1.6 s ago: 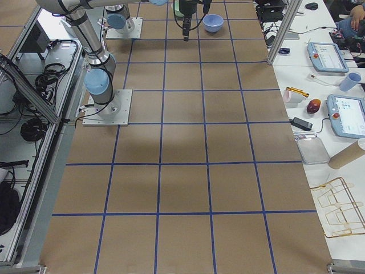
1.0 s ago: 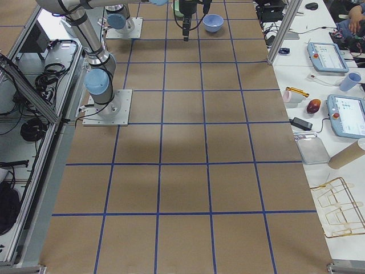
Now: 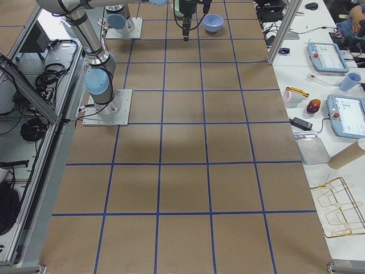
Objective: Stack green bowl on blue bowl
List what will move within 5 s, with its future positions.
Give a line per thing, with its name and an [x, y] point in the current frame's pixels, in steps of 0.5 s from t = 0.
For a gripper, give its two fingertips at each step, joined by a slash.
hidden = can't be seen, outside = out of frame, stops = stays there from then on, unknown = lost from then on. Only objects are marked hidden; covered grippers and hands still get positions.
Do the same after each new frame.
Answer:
robot's left gripper: outside outside outside outside outside outside outside outside/[182, 2] [180, 3]/[179, 6] [178, 6]/[178, 9] [177, 7]/[177, 11]

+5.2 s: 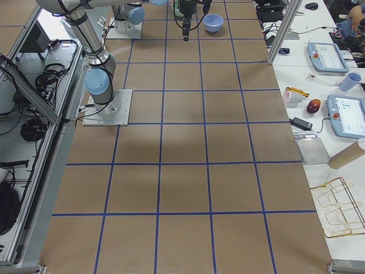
green bowl: [182, 9] [181, 9] [181, 9] [181, 8] [183, 5] hidden hidden hidden hidden [216, 7] [216, 8]
robot's left gripper: [176, 8]/[177, 11] [176, 10]/[177, 12] [176, 12]/[176, 12] [177, 12]/[177, 12] [178, 10]/[178, 11] [183, 4]/[183, 5] outside [199, 1]/[199, 1] [206, 7]/[206, 7] [210, 9]/[210, 9] [211, 11]/[211, 11]

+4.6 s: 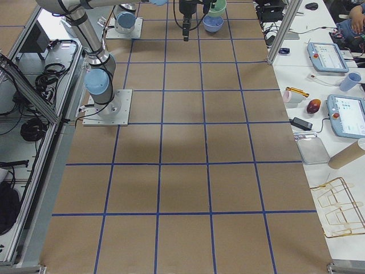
green bowl: [216, 7] [217, 8] [217, 9] [217, 12] [215, 19] stops
robot's left gripper: [210, 10]/[211, 10] [211, 11]/[211, 11] [211, 11]/[212, 12] [211, 12]/[211, 13] [209, 9]/[212, 11] [211, 3]/[212, 7] outside/[207, 0] outside outside stops

